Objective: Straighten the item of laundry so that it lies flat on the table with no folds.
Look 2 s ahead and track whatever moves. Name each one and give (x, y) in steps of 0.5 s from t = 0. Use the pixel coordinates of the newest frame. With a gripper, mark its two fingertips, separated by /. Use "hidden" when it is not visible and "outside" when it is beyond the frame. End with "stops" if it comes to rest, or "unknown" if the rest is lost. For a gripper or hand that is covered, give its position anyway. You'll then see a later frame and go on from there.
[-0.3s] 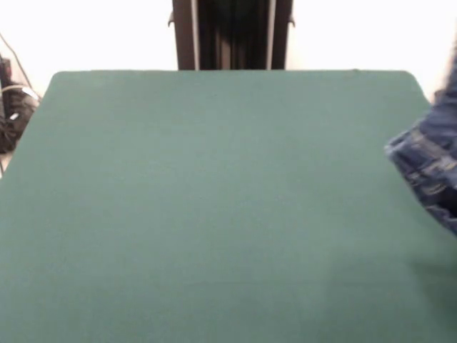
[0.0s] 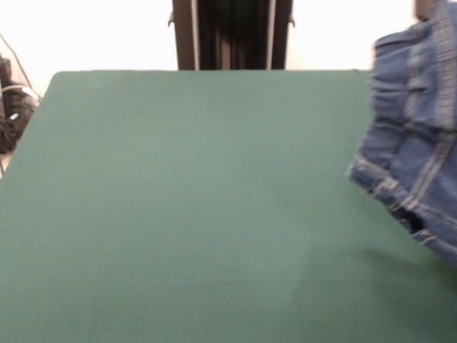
blue denim jeans: (416, 136) (389, 159) (367, 183) (350, 204) (338, 214)
gripper: (454, 10)/(453, 10) (340, 48)/(340, 48) (288, 76)/(288, 76) (257, 104)/(257, 104) (202, 125)/(201, 125)

